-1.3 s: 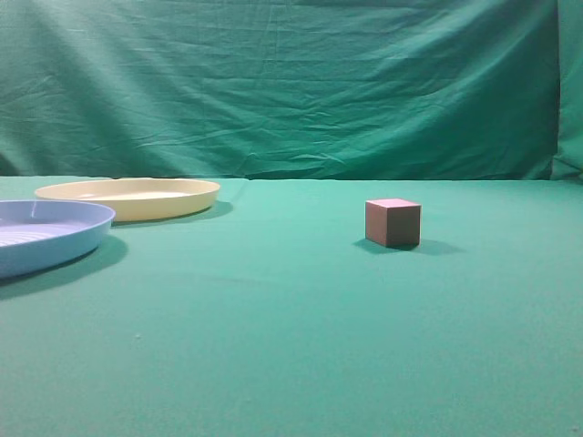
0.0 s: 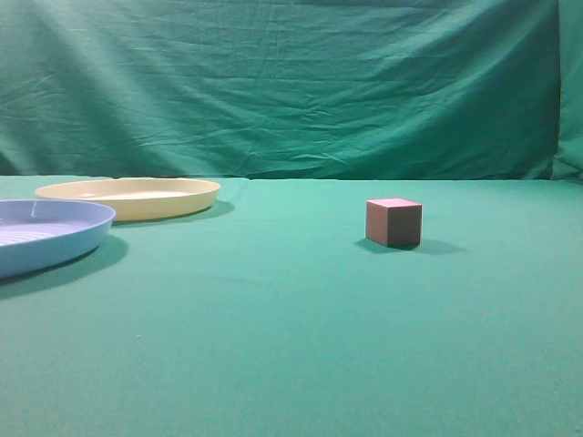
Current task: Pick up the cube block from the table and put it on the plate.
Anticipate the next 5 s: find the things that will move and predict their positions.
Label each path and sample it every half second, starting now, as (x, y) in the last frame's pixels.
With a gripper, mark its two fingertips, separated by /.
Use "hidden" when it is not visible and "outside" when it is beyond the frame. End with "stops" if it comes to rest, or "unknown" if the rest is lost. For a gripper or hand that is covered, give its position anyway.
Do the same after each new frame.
reddish-brown cube block: (394, 222) (394, 222) (394, 222) (394, 222) (397, 222) (387, 201) (283, 121) (158, 159) (136, 195) stops
black robot gripper: outside outside outside outside (407, 185)/(464, 179) (361, 214)/(409, 206) (259, 130)/(300, 121) (128, 164)/(180, 156) (88, 192)/(168, 182) outside outside

